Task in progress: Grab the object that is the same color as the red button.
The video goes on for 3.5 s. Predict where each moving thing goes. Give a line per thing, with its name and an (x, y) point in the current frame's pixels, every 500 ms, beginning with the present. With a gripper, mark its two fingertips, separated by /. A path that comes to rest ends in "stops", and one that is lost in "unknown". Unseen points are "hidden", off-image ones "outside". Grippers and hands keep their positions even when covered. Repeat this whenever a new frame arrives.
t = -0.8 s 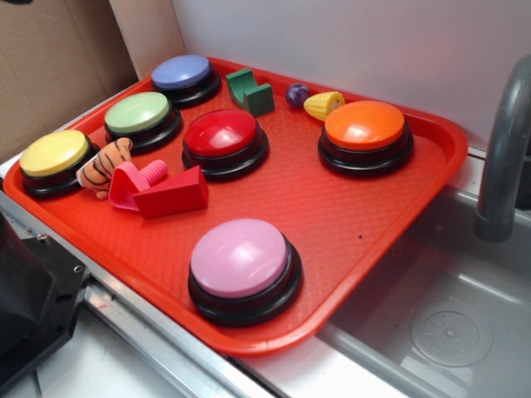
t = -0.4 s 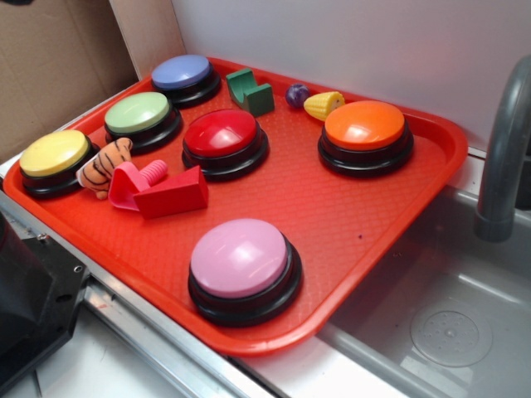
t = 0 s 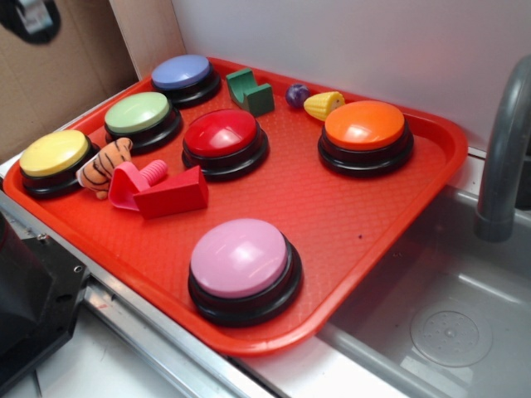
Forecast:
red triangular block: (174, 194) (174, 194) (174, 194) (174, 194) (174, 194) (174, 194) (162, 182) (138, 154)
robot's right gripper: (18, 14)/(52, 35) (96, 69)/(124, 102) (152, 115)/(175, 151) (176, 158)/(195, 195) (180, 178)/(200, 215) (182, 188)/(203, 222) (170, 190)/(185, 207) (140, 143)/(163, 155)

